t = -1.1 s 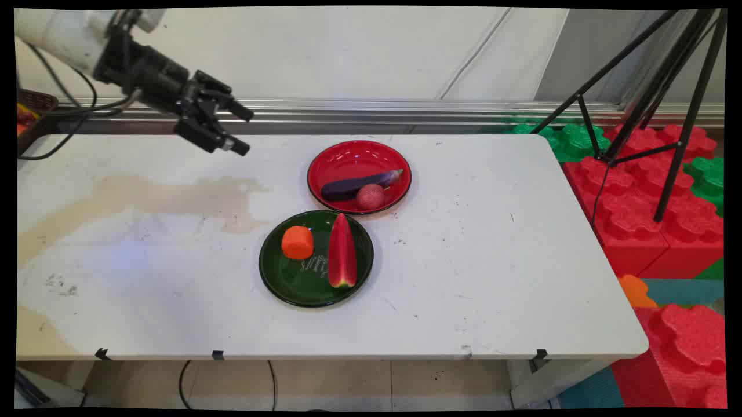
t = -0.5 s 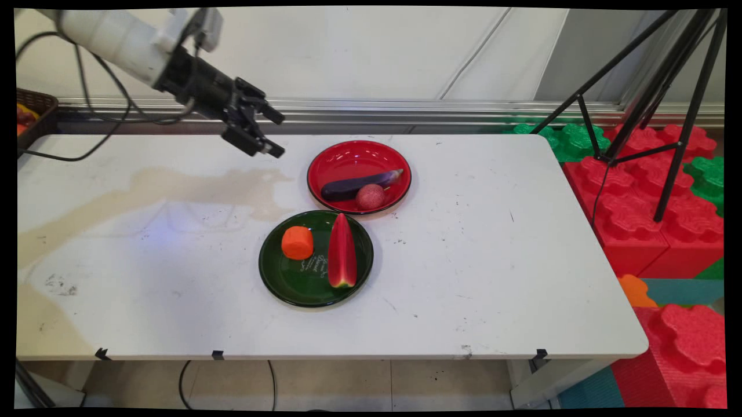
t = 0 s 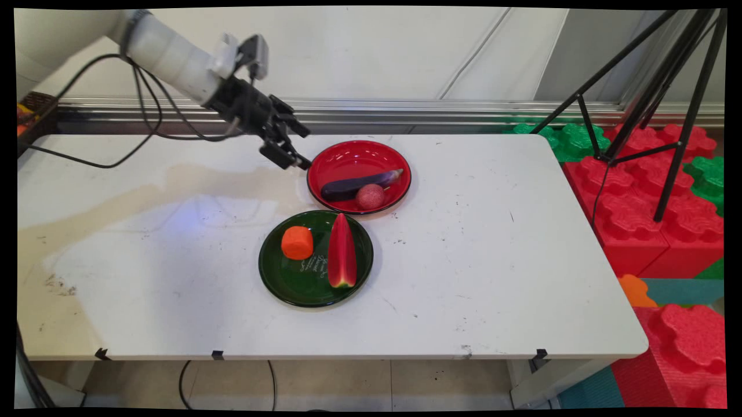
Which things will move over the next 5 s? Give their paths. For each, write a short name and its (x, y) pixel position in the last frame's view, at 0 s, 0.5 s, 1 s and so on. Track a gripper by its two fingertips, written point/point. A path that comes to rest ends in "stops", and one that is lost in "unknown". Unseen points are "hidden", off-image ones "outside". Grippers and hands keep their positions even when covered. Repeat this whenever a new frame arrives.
purple eggplant: (359, 184) (359, 184) (359, 184) (359, 184) (360, 183) (361, 181) (359, 174) (348, 162) (329, 153) (294, 152) (262, 164)
black robot gripper: (310, 166)/(308, 133) (327, 181)/(325, 148) (333, 190)/(333, 159) (335, 195)/(339, 166) (340, 192)/(345, 175) (342, 188)/(344, 174) (339, 182)/(342, 168) (327, 171)/(330, 157) (306, 161)/(309, 147) (269, 157)/(274, 143) (235, 168)/(243, 154)

